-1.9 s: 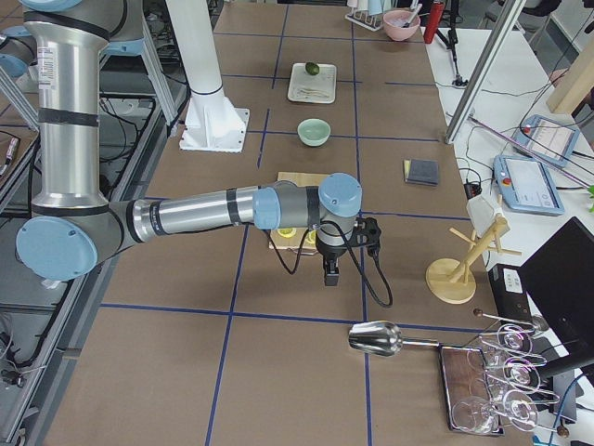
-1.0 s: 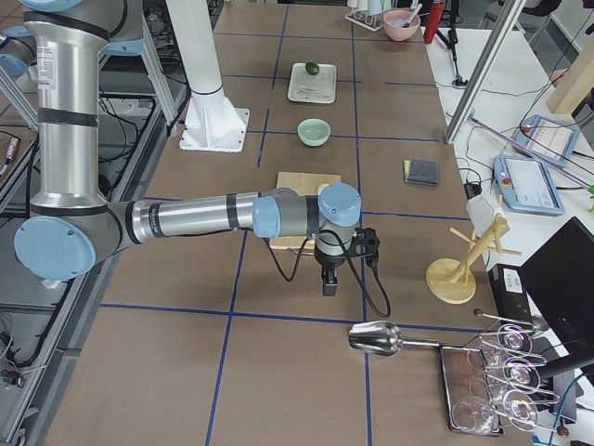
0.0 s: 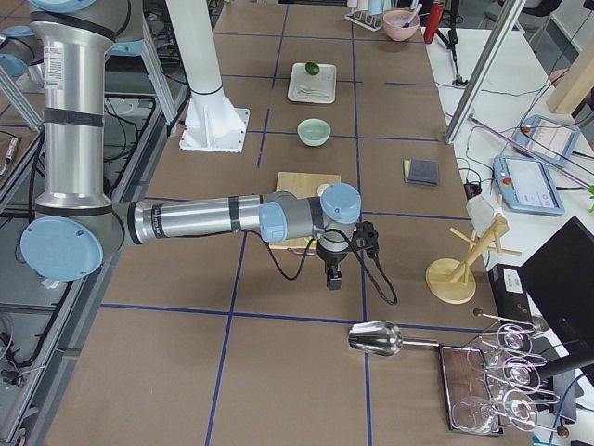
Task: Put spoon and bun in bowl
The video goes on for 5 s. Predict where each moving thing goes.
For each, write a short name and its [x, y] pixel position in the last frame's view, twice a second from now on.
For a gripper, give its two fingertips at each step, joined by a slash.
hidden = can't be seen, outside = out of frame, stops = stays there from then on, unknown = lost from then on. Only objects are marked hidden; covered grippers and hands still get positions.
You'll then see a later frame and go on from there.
white spoon: [313, 92] [313, 92] [313, 92] [313, 92] [313, 92] [313, 92] [313, 91] [313, 92] [318, 106] [321, 119] [322, 125]
robot's left gripper: outside [336, 24]/[329, 27] [333, 52]/[328, 57] [328, 75]/[323, 84] [327, 83]/[323, 91] [322, 88]/[318, 95] [318, 93]/[317, 94] [317, 91]/[316, 93] [321, 103]/[321, 104] [328, 121]/[328, 122] [330, 123]/[329, 125]

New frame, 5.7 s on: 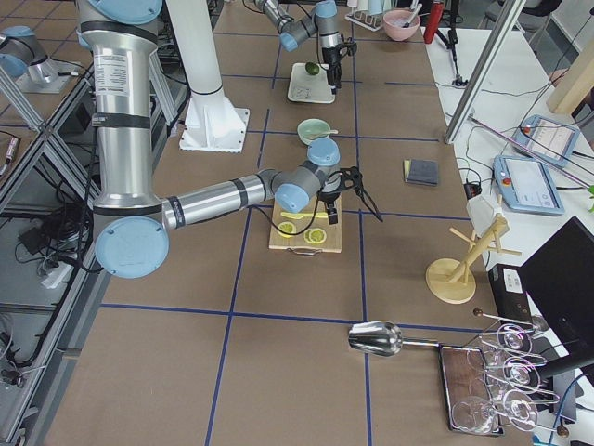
round white bun: hidden [326, 191] [326, 191] [326, 191] [325, 184] [323, 141] [315, 125] hidden hidden [310, 135] [310, 135]
robot's left gripper: [338, 91]/[334, 96] [336, 77]/[332, 83] [336, 77]/[331, 83] [336, 77]/[331, 83] [337, 74]/[332, 79] [333, 63]/[328, 69] [333, 62]/[328, 68] [332, 62]/[327, 68] [338, 47]/[331, 55] [348, 13]/[338, 21] outside
robot's right gripper: [327, 201]/[332, 224] [324, 174]/[324, 194] [323, 179]/[322, 198] [323, 186]/[323, 199] [324, 180]/[324, 186] [323, 140]/[321, 148] [311, 116]/[308, 126] [314, 118]/[309, 135] [320, 153]/[317, 173] [333, 198]/[336, 221] [342, 251]/[351, 279]

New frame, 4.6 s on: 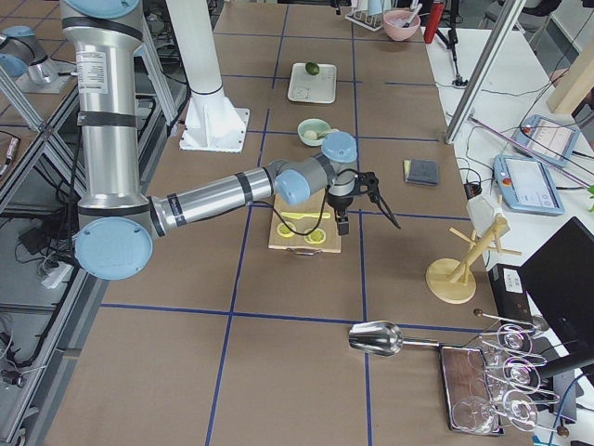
robot's left gripper: [349, 4]/[338, 12] outside outside outside outside outside outside outside stops
robot's right gripper: [338, 213]/[343, 238] [342, 259]/[350, 288] [338, 270]/[346, 299] [333, 272]/[340, 302] [328, 255]/[336, 284] [331, 243]/[341, 271] [331, 245]/[340, 273] [331, 251]/[339, 279] [331, 257]/[336, 288] [333, 263]/[337, 294] [333, 263]/[338, 294]

